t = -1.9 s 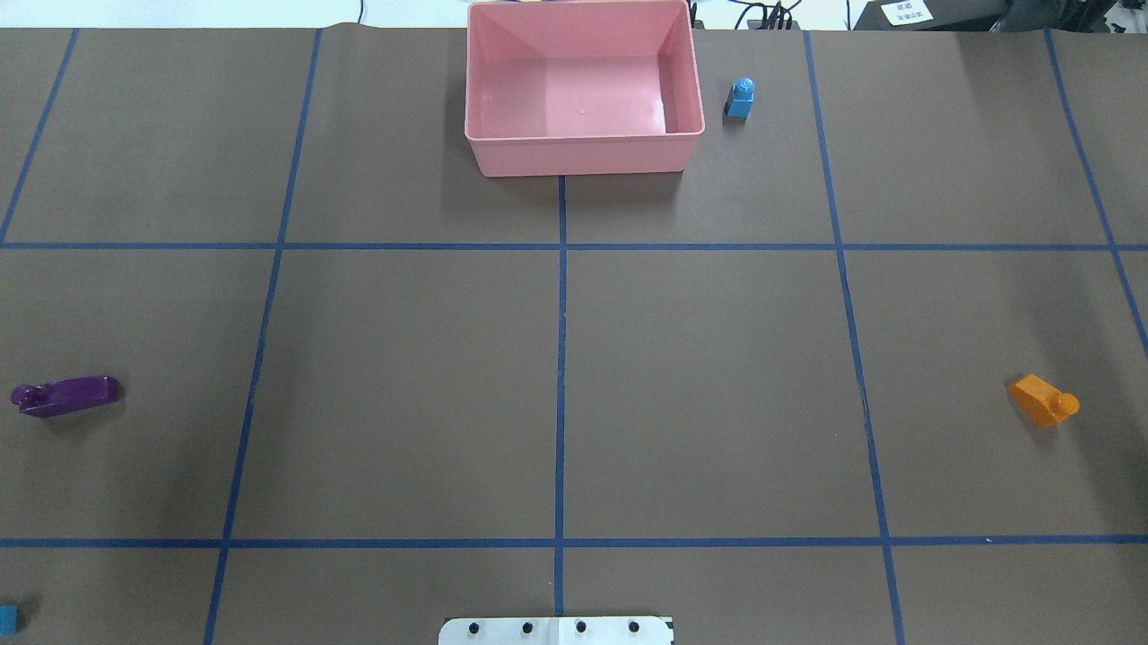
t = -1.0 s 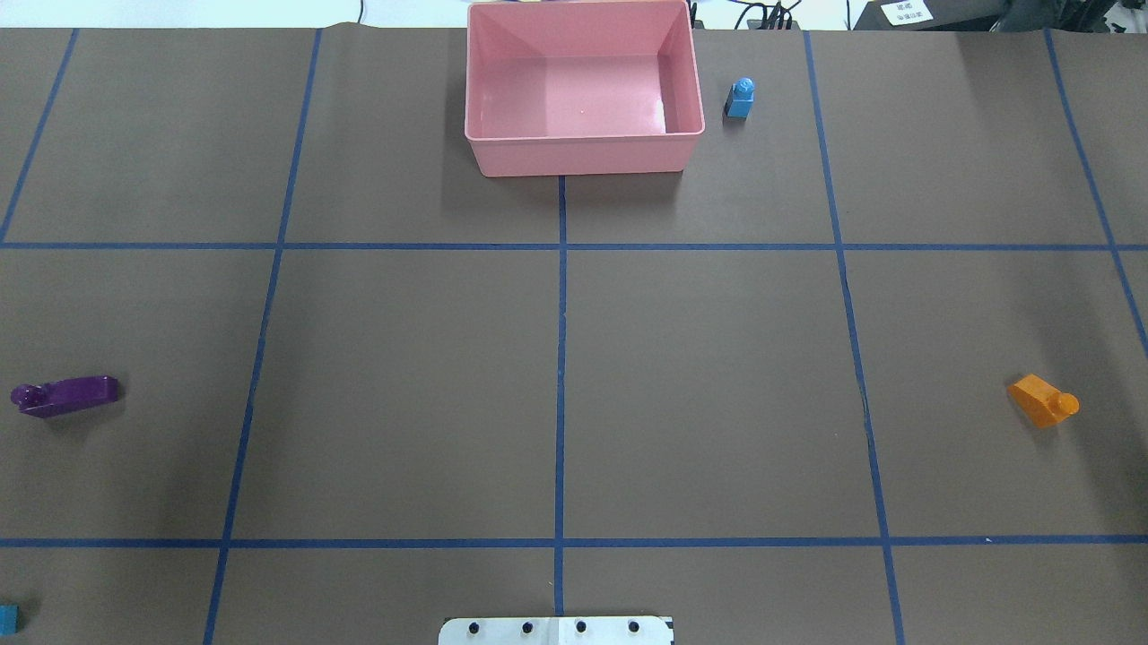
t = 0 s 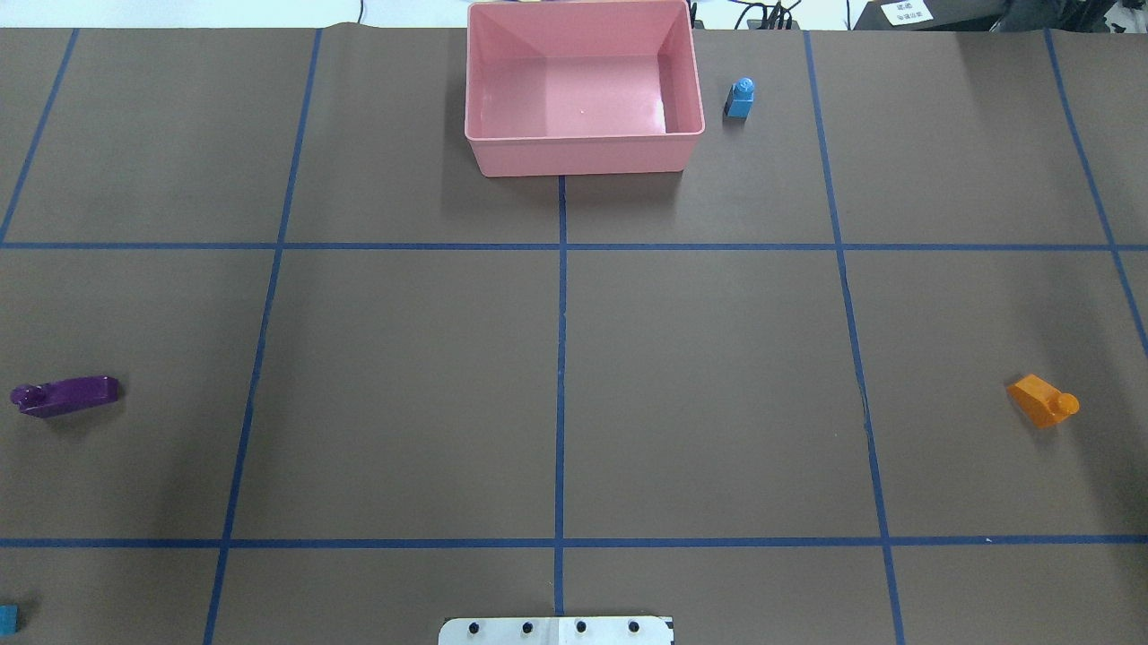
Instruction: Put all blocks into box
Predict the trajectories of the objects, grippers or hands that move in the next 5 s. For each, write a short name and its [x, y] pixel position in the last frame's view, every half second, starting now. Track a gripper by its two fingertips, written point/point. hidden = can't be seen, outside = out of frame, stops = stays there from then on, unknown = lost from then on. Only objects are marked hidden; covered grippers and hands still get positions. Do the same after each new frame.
robot's right gripper: outside outside outside outside outside outside outside outside outside outside [997, 178]/[1022, 180]

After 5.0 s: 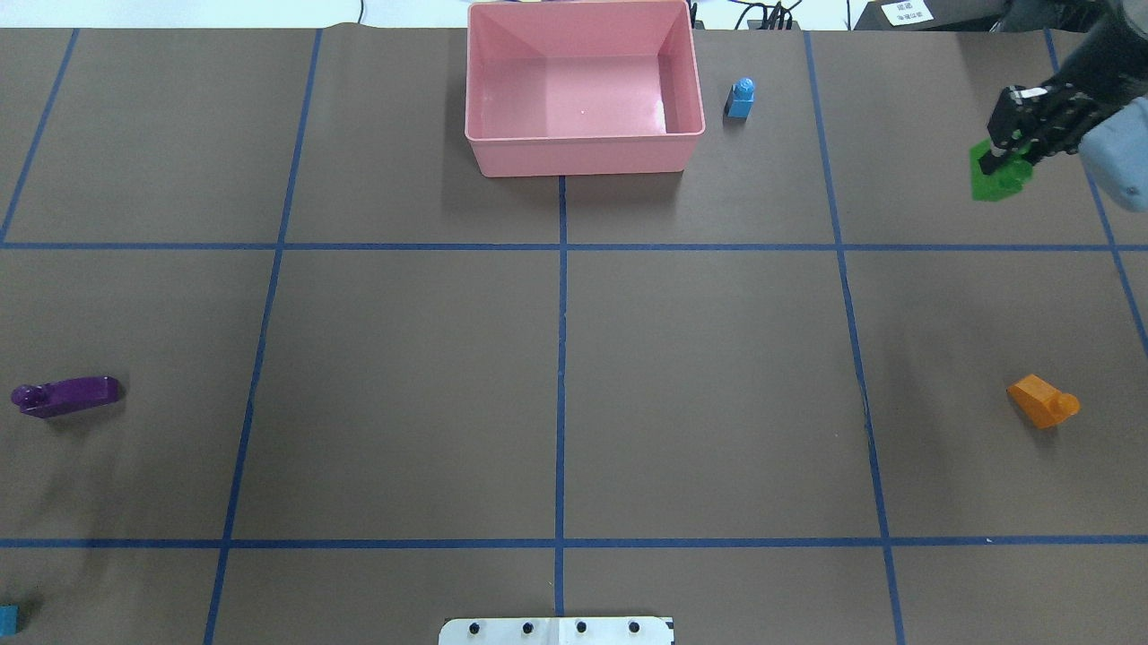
green block: [997, 172] [842, 129] [739, 95] [682, 90] [639, 105] [596, 119] stops
long blue block: [5, 620] [5, 620] [5, 620] [25, 566] [60, 469] [96, 371] [230, 205] [396, 85] [498, 62] [533, 96] [535, 109]
robot's left gripper: outside outside outside outside outside [84, 391]/[98, 410] [208, 202]/[232, 210] [390, 65]/[417, 63] [492, 46]/[516, 40] [515, 58]/[544, 52] [499, 56]/[563, 42]
robot's right gripper: [977, 169]/[1003, 171] [796, 108]/[820, 112] [719, 98]/[743, 104] [645, 69]/[668, 77] [614, 79]/[636, 87] [614, 55]/[666, 75] [743, 47]/[801, 73] [920, 134]/[976, 151] [1057, 304]/[1113, 304] [1070, 393]/[1123, 386] [1047, 416]/[1096, 397]

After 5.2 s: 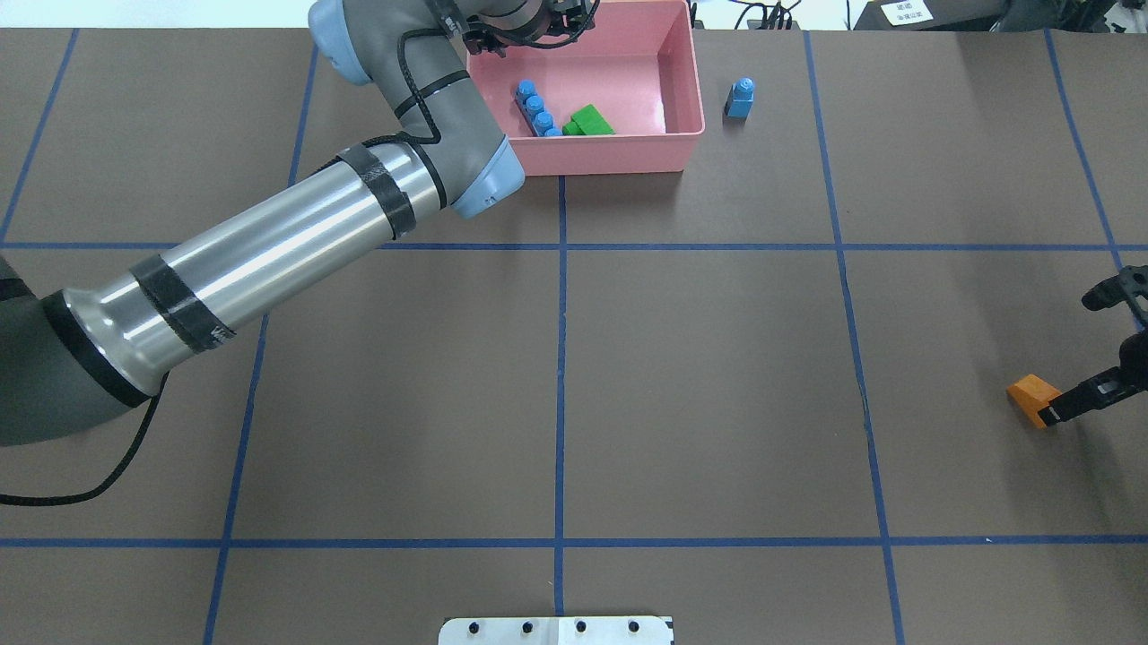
orange block: [1042, 401] [1040, 401] [1038, 398] [974, 317] [823, 136] [682, 61] [639, 93] [638, 109] stops
purple block: hidden [66, 396] [66, 396] [66, 396] [66, 396] [66, 396] [66, 396] [66, 396] [66, 396] [75, 389] [137, 298]
robot's left gripper: [500, 50]/[564, 36] [441, 55]/[509, 53] [277, 150]/[341, 168] [128, 233]/[178, 279] [53, 281]/[92, 336] [39, 296]/[70, 356] [49, 338]/[58, 402] [59, 370]/[62, 433] [56, 370]/[58, 432] [63, 386]/[65, 413] [129, 300]/[139, 322]
robot's right gripper: [1042, 419]/[1090, 398] [1029, 418]/[1075, 398] [1037, 416]/[1055, 408] [974, 338]/[993, 332] [801, 130]/[825, 133] [664, 69]/[687, 76] [620, 71]/[645, 81] [612, 35]/[672, 58] [666, 7]/[727, 32] [717, 22]/[778, 40] [743, 54]/[804, 65]

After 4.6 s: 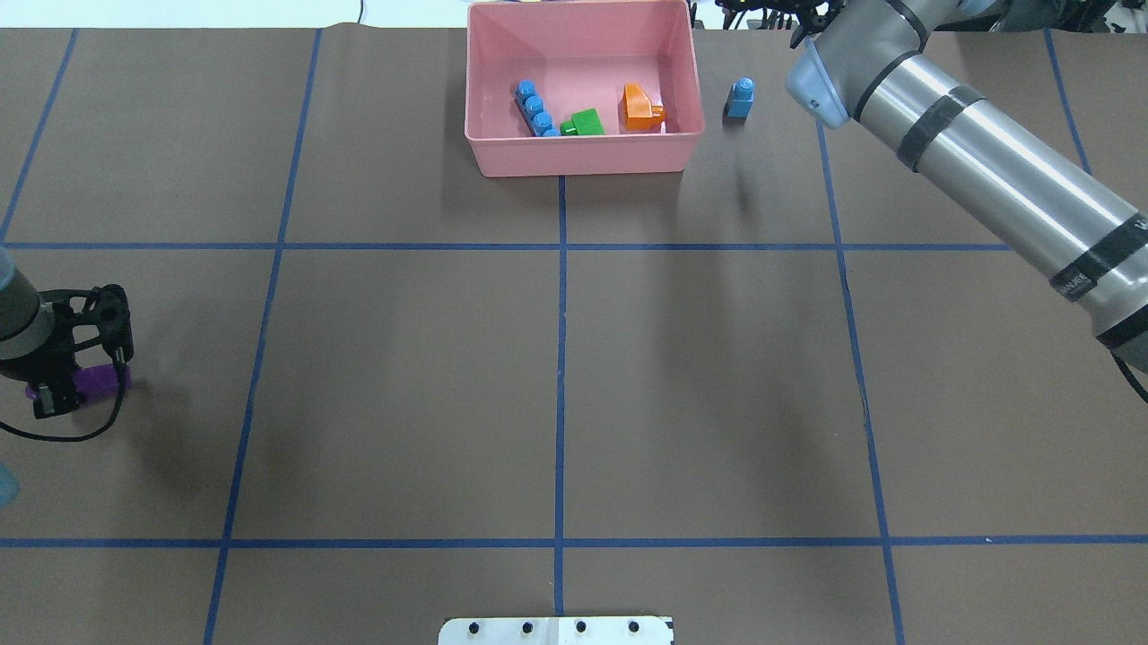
purple block: [79, 385] [160, 265] [228, 196] [296, 143] [366, 94] [440, 56] [490, 84] [514, 113] [511, 124] stops
small blue block: [739, 99] [739, 99] [739, 99] [739, 99] [739, 99] [739, 95] [743, 58] [716, 19] [648, 30] [659, 105] [667, 127]
robot's left gripper: [75, 377]/[77, 400] [147, 267]/[161, 288] [221, 188]/[241, 206] [252, 166]/[274, 182] [354, 93]/[378, 104] [426, 46]/[451, 52] [479, 37]/[503, 42] [485, 46]/[530, 56] [383, 51]/[447, 66] [208, 63]/[272, 88] [74, 125]/[135, 150]
robot's right gripper: [728, 28]/[789, 45] [741, 65]/[800, 74] [726, 93]/[784, 100] [715, 97]/[772, 102] [716, 96]/[758, 99] [721, 103]/[760, 105] [736, 79]/[758, 80] [706, 10]/[729, 13] [632, 30]/[655, 36] [609, 86]/[656, 99] [733, 108]/[802, 121]

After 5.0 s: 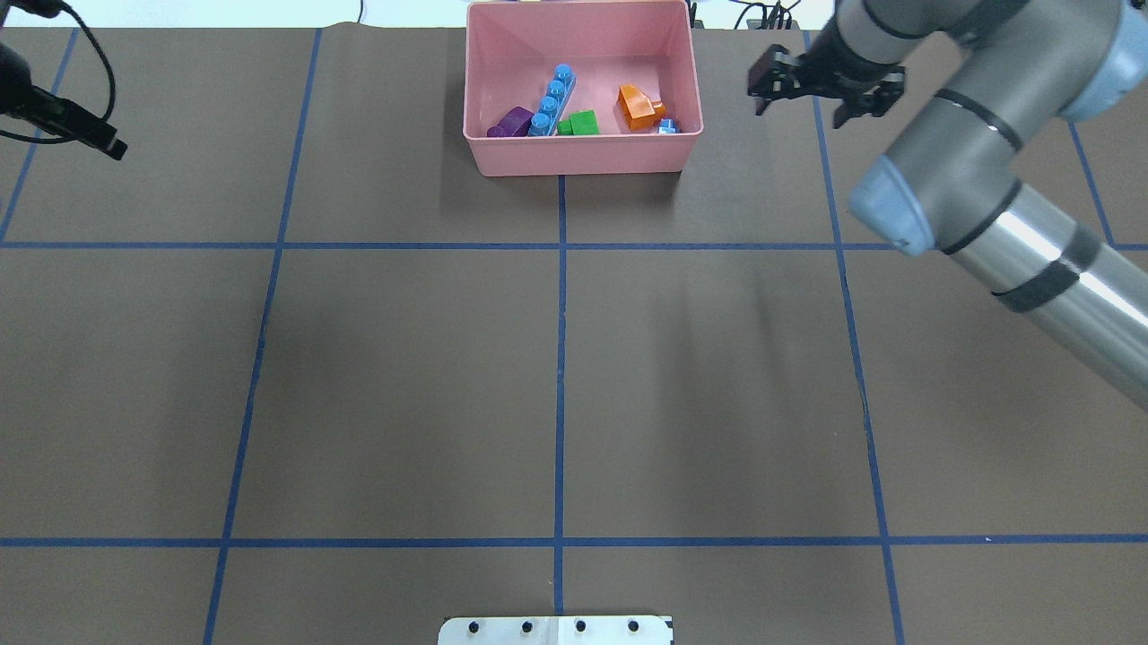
robot's left gripper: [61, 130]/[122, 154] outside outside outside outside outside outside outside stops
robot's right gripper: [756, 112]/[826, 123] [1013, 170]/[1085, 169] outside outside outside outside outside stops

